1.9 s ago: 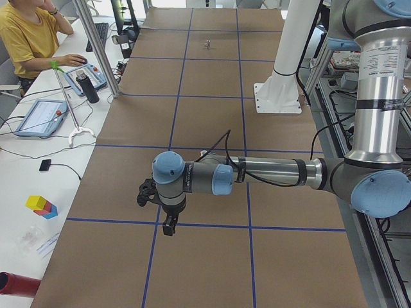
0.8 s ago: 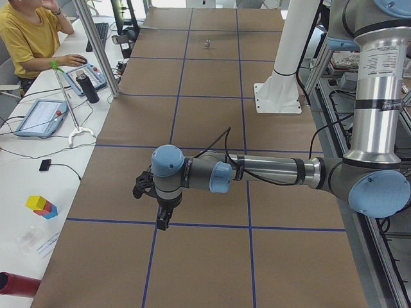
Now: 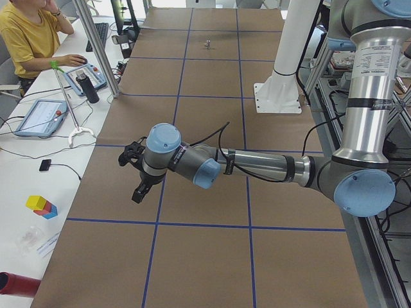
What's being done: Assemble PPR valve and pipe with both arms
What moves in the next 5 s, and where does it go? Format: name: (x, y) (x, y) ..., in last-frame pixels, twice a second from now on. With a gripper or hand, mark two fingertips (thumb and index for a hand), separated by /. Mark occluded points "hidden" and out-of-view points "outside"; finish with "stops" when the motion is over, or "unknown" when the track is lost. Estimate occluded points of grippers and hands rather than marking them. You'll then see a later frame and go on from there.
white and brass PPR valve: hidden hidden hidden hidden (205, 158) (205, 158) (205, 158) (205, 158) (204, 157) (202, 147) (199, 122)
robot's left gripper: (139, 199)/(154, 181) (155, 173)/(166, 157) (183, 157)/(189, 141) (195, 159)/(200, 144) (197, 161)/(203, 147) (199, 160)/(202, 150) (200, 160)/(203, 151) (200, 160)/(204, 151) (201, 158)/(203, 152) (196, 148)/(198, 143) (190, 120)/(191, 115)

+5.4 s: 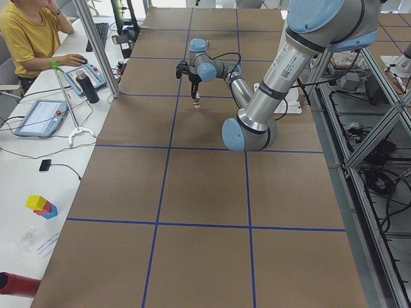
white and brass PPR valve: (196, 100) (197, 97) (198, 94) (198, 91) stops
hand on the right: (44, 6)/(46, 0) (62, 13)/(66, 9) (80, 20)/(85, 17) (98, 27)/(104, 26) stops
robot's left gripper: (193, 100)/(194, 95) (195, 89)/(196, 85) (195, 88)/(196, 84) (195, 90)/(196, 83) (194, 90)/(196, 80) (193, 107)/(199, 97) (170, 145)/(183, 134) (165, 194)/(176, 175) (167, 201)/(177, 181) stops
robot's right gripper: (197, 9)/(195, 3) (197, 9)/(195, 3) (197, 9)/(195, 3) (197, 9)/(195, 3) (197, 10)/(195, 4) (195, 18)/(193, 12) (199, 26)/(198, 22) (207, 37)/(204, 31) (211, 48)/(208, 42) stops

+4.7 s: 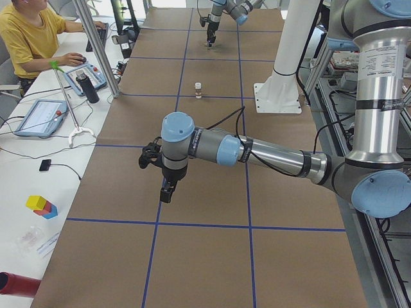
small metal pipe fitting: (207, 44) (207, 44) (207, 44) (207, 44) (207, 44) (207, 44) (205, 46) (203, 47) (198, 50) (191, 55) (193, 63)
hand on the right: (100, 28)/(106, 26) (100, 28)/(106, 26) (100, 28)/(106, 26) (100, 28)/(106, 26) (99, 28)/(106, 26) (99, 27)/(105, 26) (98, 27)/(104, 25) (96, 27)/(102, 25) (94, 29)/(99, 26) (90, 30)/(95, 28) (90, 31)/(94, 29)
robot's right gripper: (210, 49)/(208, 45) (208, 46)/(206, 42) (207, 46)/(206, 42) (208, 46)/(206, 42) (208, 47)/(207, 43) (208, 47)/(207, 44) (208, 47)/(207, 45) (206, 47)/(205, 46) (199, 51)/(198, 49) (191, 55)/(191, 53) (192, 65)/(192, 62)

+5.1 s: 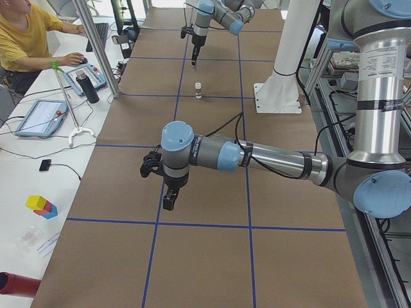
small metal pipe fitting: (194, 66) (195, 71) (197, 76) (198, 80) stops
hand on the right: (90, 31)/(94, 30) (93, 31)/(98, 30) (96, 31)/(102, 30) stops
robot's right gripper: (194, 67)/(194, 65) (198, 77)/(199, 75) (198, 80)/(200, 77) (197, 80)/(198, 77) (196, 80)/(197, 77) (196, 81)/(197, 78) (197, 81)/(198, 78) (197, 82)/(198, 79) (197, 82)/(198, 79) (197, 84)/(199, 78) (194, 82)/(197, 73)

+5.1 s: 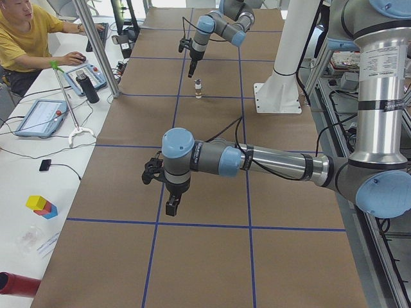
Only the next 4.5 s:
hand on the right: (98, 30)/(105, 28) (91, 32)/(98, 31) (84, 35)/(91, 33) (78, 37)/(85, 35) (76, 36)/(82, 36) (73, 37)/(79, 39) (70, 39)/(75, 42) stops
robot's left gripper: (173, 213)/(182, 192) (180, 220)/(187, 198) (187, 227)/(193, 204) (189, 226)/(195, 203) (198, 223)/(204, 200) (200, 222)/(205, 199) (199, 221)/(205, 199) (199, 221)/(205, 199) (203, 225)/(208, 202) (204, 225)/(209, 203)
robot's right gripper: (190, 79)/(193, 69) (176, 51)/(177, 42) (174, 25)/(172, 18) (186, 14)/(183, 7) (201, 12)/(199, 6) (209, 13)/(207, 6) (213, 15)/(212, 8) stops

